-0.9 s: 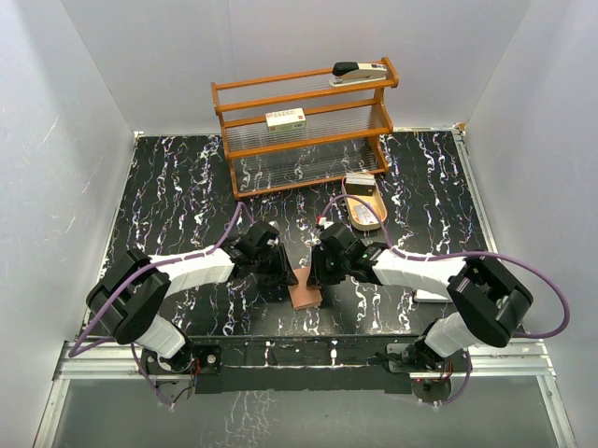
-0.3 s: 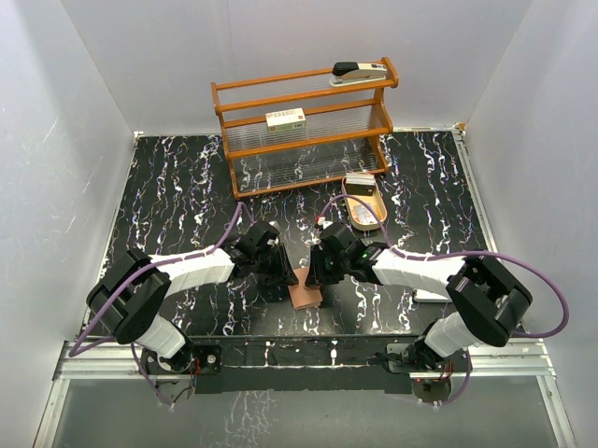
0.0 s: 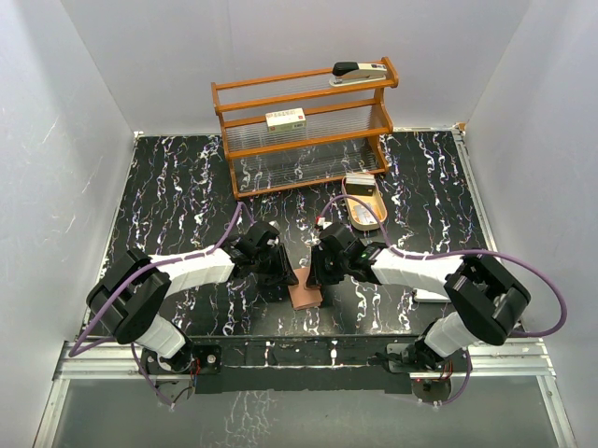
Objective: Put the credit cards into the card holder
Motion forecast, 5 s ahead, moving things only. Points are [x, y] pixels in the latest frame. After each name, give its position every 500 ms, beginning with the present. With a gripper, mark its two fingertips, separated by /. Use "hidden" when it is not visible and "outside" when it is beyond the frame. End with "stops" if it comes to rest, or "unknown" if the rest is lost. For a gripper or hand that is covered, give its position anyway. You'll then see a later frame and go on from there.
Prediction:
robot's right gripper: [307, 284]/[310, 283] [306, 282]/[309, 282] [306, 286]/[309, 285] [309, 286]/[313, 285] [315, 279]/[319, 279] [318, 287]/[322, 287] [317, 286]/[321, 286] [315, 286]/[319, 286] [315, 288]/[318, 288] [312, 289]/[315, 289] [312, 282]/[316, 282]

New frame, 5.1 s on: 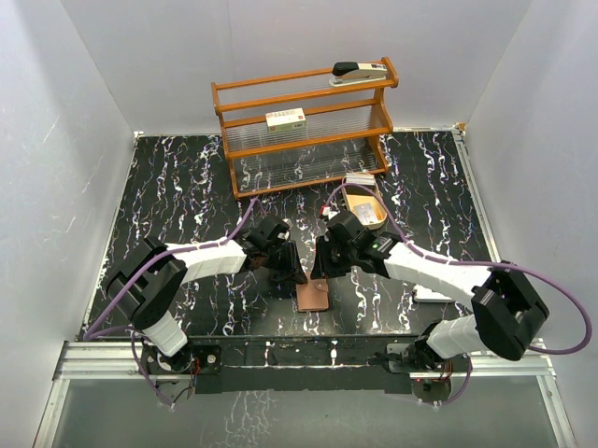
robot's left gripper: [302, 282]/[306, 281] [302, 282]/[306, 281] [302, 282]/[307, 281] [302, 282]/[306, 281] [302, 282]/[306, 281] [302, 282]/[306, 281] [302, 282]/[306, 281] [296, 280]/[305, 278] [260, 235]/[292, 230] [229, 233]/[261, 231] [230, 238]/[262, 236]
robot's right gripper: [312, 276]/[316, 276] [319, 280]/[325, 280] [317, 284]/[323, 284] [315, 286]/[320, 285] [316, 287]/[319, 286] [316, 287]/[319, 287] [315, 288]/[318, 287] [316, 284]/[322, 282] [310, 232]/[345, 228] [332, 219]/[366, 220] [333, 221]/[366, 224]

